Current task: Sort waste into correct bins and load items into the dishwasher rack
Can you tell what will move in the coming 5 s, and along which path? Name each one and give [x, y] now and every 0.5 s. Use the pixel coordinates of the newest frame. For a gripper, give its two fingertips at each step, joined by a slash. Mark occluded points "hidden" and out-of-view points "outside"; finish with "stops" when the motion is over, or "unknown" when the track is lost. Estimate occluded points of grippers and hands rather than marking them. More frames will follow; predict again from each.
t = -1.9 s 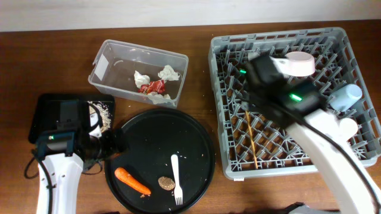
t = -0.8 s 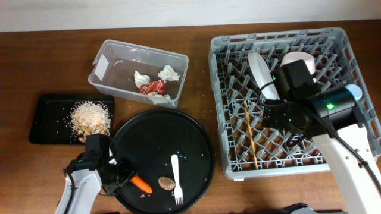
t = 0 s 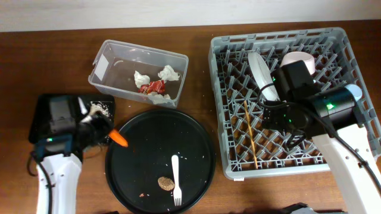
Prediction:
orange carrot: [111, 133] [96, 132] [81, 131] [72, 130] stops
brown oval food scrap: [166, 183] [166, 183] [166, 183] [166, 183] [167, 184] [164, 181] [154, 146] hidden hidden hidden hidden
robot's left gripper: [105, 130]/[111, 124] [63, 132]/[67, 125] [71, 130]/[88, 107] [154, 177]/[182, 173] [153, 192]/[178, 183] [159, 183]/[168, 178] [149, 146]/[156, 143] [80, 124]/[86, 118] [71, 140]/[92, 117] [73, 149]/[94, 126] [73, 149]/[94, 126]
robot's right gripper: [272, 118]/[306, 124] [272, 120]/[307, 125] [272, 120]/[307, 125] [272, 120]/[307, 125] [272, 120]/[307, 125] [272, 120]/[307, 125] [272, 120]/[307, 126] [272, 120]/[307, 126] [262, 121]/[298, 127] [192, 142]/[225, 141] [152, 171]/[181, 173]

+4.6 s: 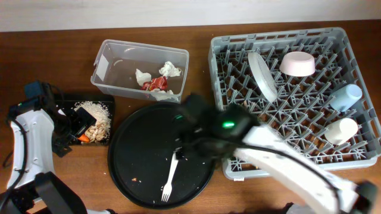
white plastic fork: [171, 177] [171, 177] [170, 177] [170, 178] [187, 167] [214, 150] [242, 133] [247, 130] stops
robot's left gripper: [73, 149]/[94, 126] [73, 149]/[94, 126] [72, 149]/[94, 126] [72, 148]/[94, 126] [72, 148]/[94, 126] [72, 148]/[94, 126] [72, 148]/[94, 126] [77, 145]/[101, 124] [118, 150]/[149, 149] [105, 147]/[138, 146] [100, 150]/[134, 150]
robot's right gripper: [179, 151]/[212, 150] [152, 173]/[181, 176] [158, 175]/[181, 178] [169, 177]/[173, 178] [184, 165]/[185, 165] [246, 121]/[246, 121] [252, 127]/[253, 127] [247, 119]/[263, 120] [266, 128]/[293, 131] [279, 146]/[313, 145] [280, 148]/[314, 146]

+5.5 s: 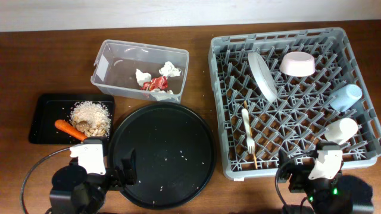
robot's left gripper: [100, 150]/[134, 150] [100, 150]/[134, 150] [100, 150]/[134, 150] [100, 150]/[134, 150] [100, 150]/[134, 150] [102, 166]/[135, 165] [102, 170]/[135, 169] [93, 141]/[128, 142] [95, 134]/[128, 133] [100, 135]/[132, 136] [100, 135]/[132, 136]
robot's right gripper: [280, 151]/[315, 150] [276, 126]/[313, 121] [264, 132]/[295, 127] stops

